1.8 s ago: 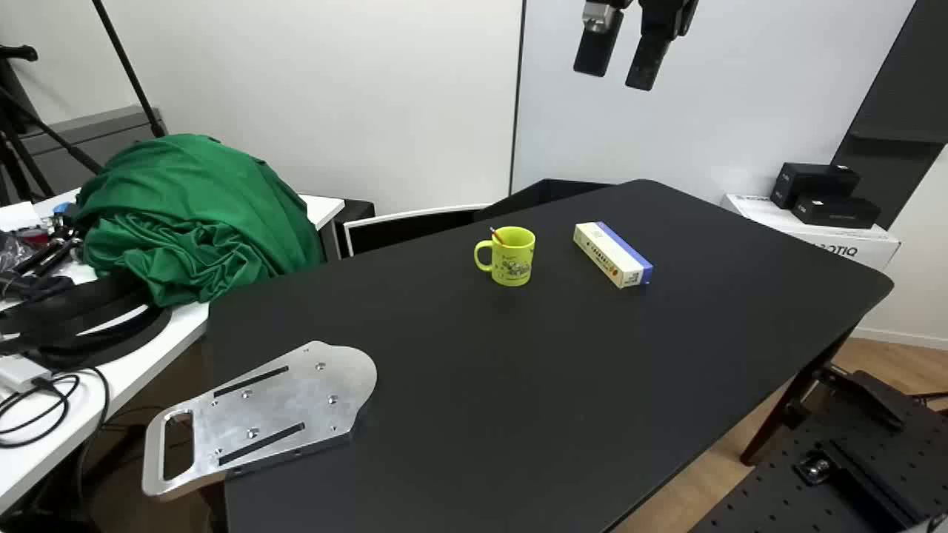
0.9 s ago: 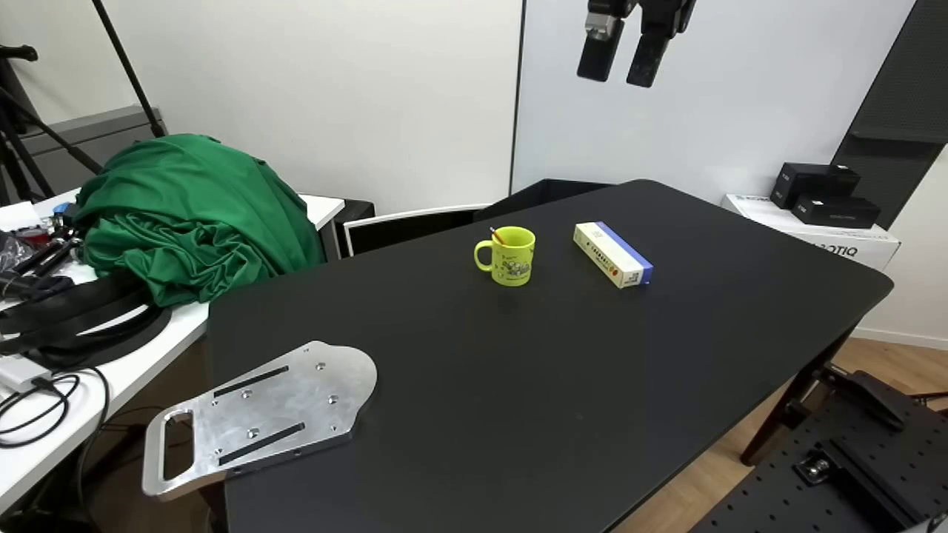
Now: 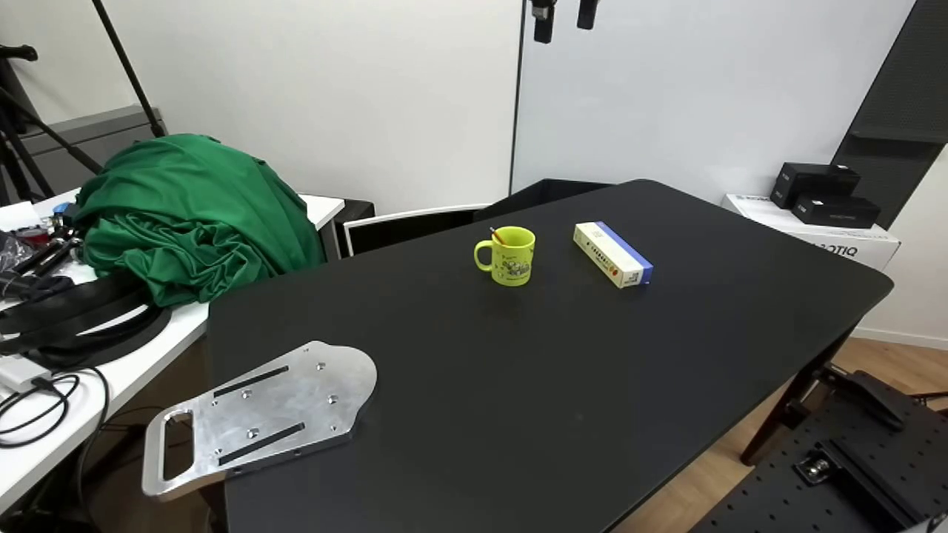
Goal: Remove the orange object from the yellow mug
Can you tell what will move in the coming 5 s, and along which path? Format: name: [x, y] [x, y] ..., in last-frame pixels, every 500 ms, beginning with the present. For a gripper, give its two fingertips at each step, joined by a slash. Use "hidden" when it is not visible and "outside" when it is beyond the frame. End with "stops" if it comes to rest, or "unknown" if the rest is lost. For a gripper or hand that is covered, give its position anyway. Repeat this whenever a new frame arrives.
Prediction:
gripper: [581, 27]/[542, 40] [526, 77]/[493, 96] [507, 116]/[474, 136] [511, 129]/[478, 149] [520, 195]/[491, 217] [516, 215]/[492, 240] [517, 209]/[498, 239] [516, 209]/[497, 239] [511, 210]/[494, 239] [509, 228]/[502, 241] [510, 238]/[510, 238]

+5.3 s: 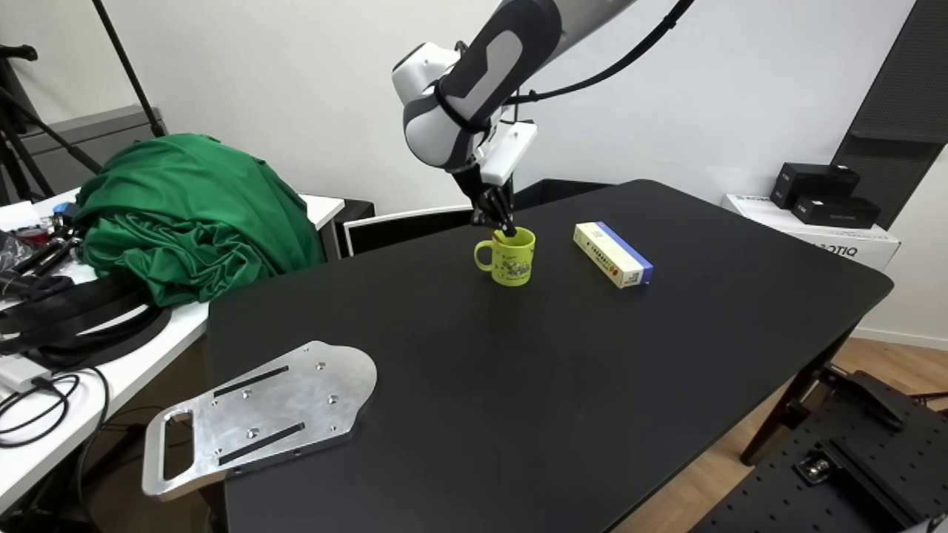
orange hex key: [508, 253] [508, 253] [508, 253] [507, 252] [510, 237] [514, 222] [514, 201] [492, 236] [510, 291] [530, 324] [534, 343]
gripper: [511, 233]/[510, 234] [516, 222]/[506, 237] [506, 213]/[486, 241] [498, 225]/[487, 240] [497, 232]/[494, 235] [504, 201]/[501, 203] [503, 172]/[499, 174] [473, 202]/[469, 205] [484, 268]/[481, 270] [505, 303]/[502, 305] [508, 320]/[505, 322]

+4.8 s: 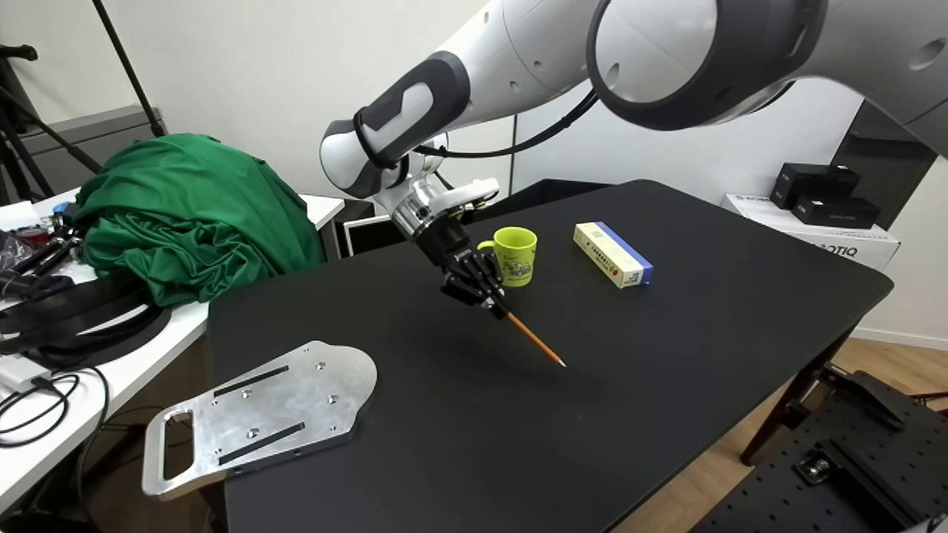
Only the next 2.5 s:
orange hex key: [533, 338] [535, 350] [538, 355] [502, 343] [493, 341] [493, 341]
gripper: [507, 314]/[504, 317] [509, 328]/[506, 330] [508, 333]/[506, 336] [471, 332]/[469, 335] [465, 322]/[457, 330] [446, 252]/[422, 268]

